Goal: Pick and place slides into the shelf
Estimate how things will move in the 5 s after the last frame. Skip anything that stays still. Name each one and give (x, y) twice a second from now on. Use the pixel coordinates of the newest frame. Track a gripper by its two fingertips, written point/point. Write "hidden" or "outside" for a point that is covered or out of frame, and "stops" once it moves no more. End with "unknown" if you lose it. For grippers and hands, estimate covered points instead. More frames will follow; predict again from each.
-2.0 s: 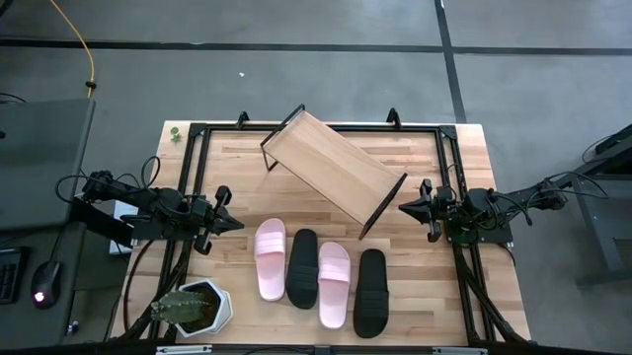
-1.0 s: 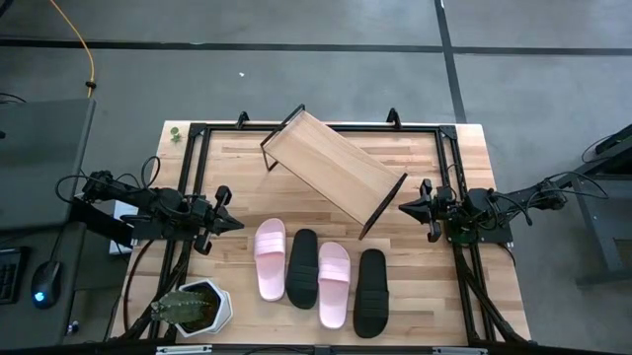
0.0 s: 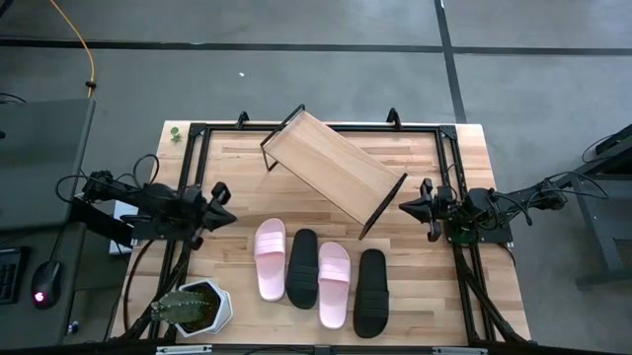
robot's left gripper: (236, 220)/(236, 220) (227, 213)/(227, 213) (227, 210)/(227, 210) (231, 199)/(231, 199) (224, 194)/(224, 194) (227, 191)/(227, 191) (234, 191)/(234, 191) (231, 181)/(231, 181) (244, 185)/(243, 185) (248, 181)/(248, 181) (248, 181)/(247, 181)
robot's right gripper: (399, 207)/(399, 207) (406, 198)/(406, 198) (410, 188)/(410, 188) (413, 185)/(413, 185) (422, 177)/(422, 177) (427, 169)/(426, 169) (418, 165)/(418, 165) (398, 176)/(398, 176) (382, 187)/(382, 187) (371, 209)/(371, 208) (360, 242)/(360, 242)

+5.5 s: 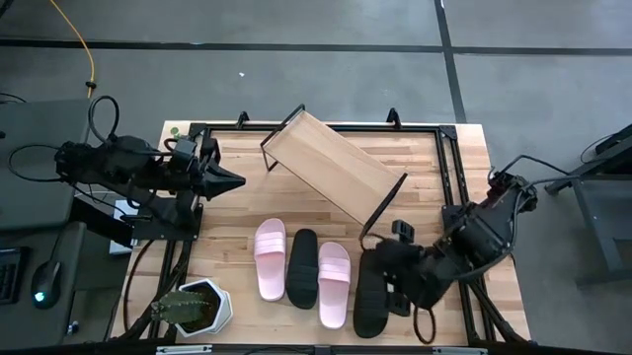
robot's left gripper: (247, 182)/(247, 182) (251, 187)/(251, 187) (254, 189)/(254, 189) (254, 191)/(254, 191) (258, 195)/(258, 195) stops
robot's right gripper: (372, 272)/(372, 272) (386, 298)/(386, 298) (370, 313)/(370, 313) (366, 313)/(366, 313) (378, 299)/(381, 292) (373, 286)/(378, 271) (378, 257)/(383, 241) (394, 246)/(399, 232) (377, 270)/(378, 265) (380, 274)/(382, 270) (382, 278)/(385, 273)

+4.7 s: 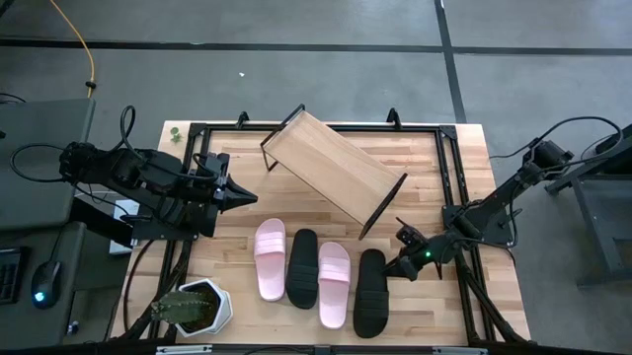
black slide sandal: (371, 294) (371, 294) (371, 294) (372, 294) (373, 296) (374, 298) (374, 298) (374, 300) (370, 303) (358, 304) (345, 293)
robot's right gripper: (382, 275)/(384, 271) (377, 284)/(379, 278) (366, 294)/(369, 289) (372, 302)/(374, 297) (376, 307)/(378, 302) (378, 307)/(380, 304) (380, 307)/(381, 306) (380, 307)/(381, 307) (378, 310)/(378, 310) (368, 311)/(368, 311) (350, 308)/(350, 308)

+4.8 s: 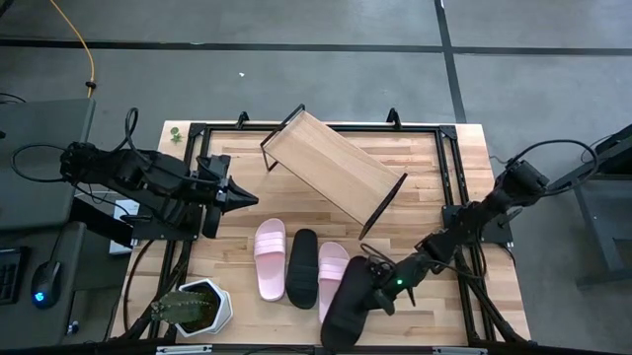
black slide sandal: (351, 304) (336, 277) (343, 238) (351, 198) (359, 180) (368, 167) (377, 163) (376, 171) (373, 179) stops
robot's right gripper: (356, 311)/(356, 311) (341, 288)/(341, 288) (341, 234)/(341, 234) (350, 203)/(350, 203) (357, 191)/(357, 191) (369, 173)/(369, 173) (382, 169)/(382, 169) (389, 176)/(389, 176) (380, 191)/(380, 191) (379, 182)/(379, 182) (380, 178)/(380, 178)

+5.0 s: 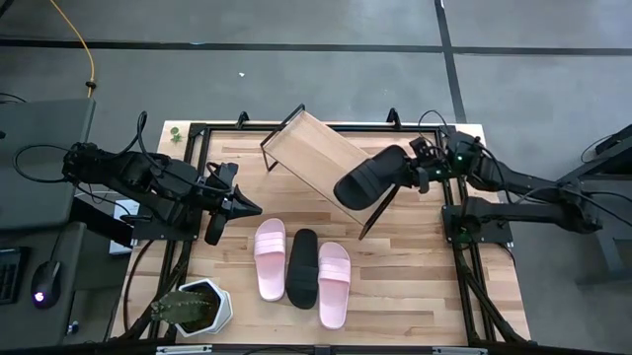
black slide sandal: (371, 177) (369, 186) (367, 190) stops
robot's left gripper: (262, 212)/(262, 212) (262, 212)/(262, 212) (262, 212)/(262, 212) (262, 212)/(262, 212) (262, 212)/(262, 212) (262, 212)/(262, 212) (262, 212)/(262, 212) (263, 227)/(263, 227) (281, 276)/(279, 282) (289, 284)/(286, 299) (296, 270)/(294, 283)
robot's right gripper: (380, 178)/(380, 178) (372, 186)/(372, 186) (374, 191)/(374, 191) (375, 192)/(375, 192) (375, 192)/(376, 192) (375, 193)/(376, 191) (379, 171)/(381, 168) (379, 170)/(379, 167) (370, 194)/(371, 190) (362, 204)/(363, 200) (361, 208)/(362, 204)

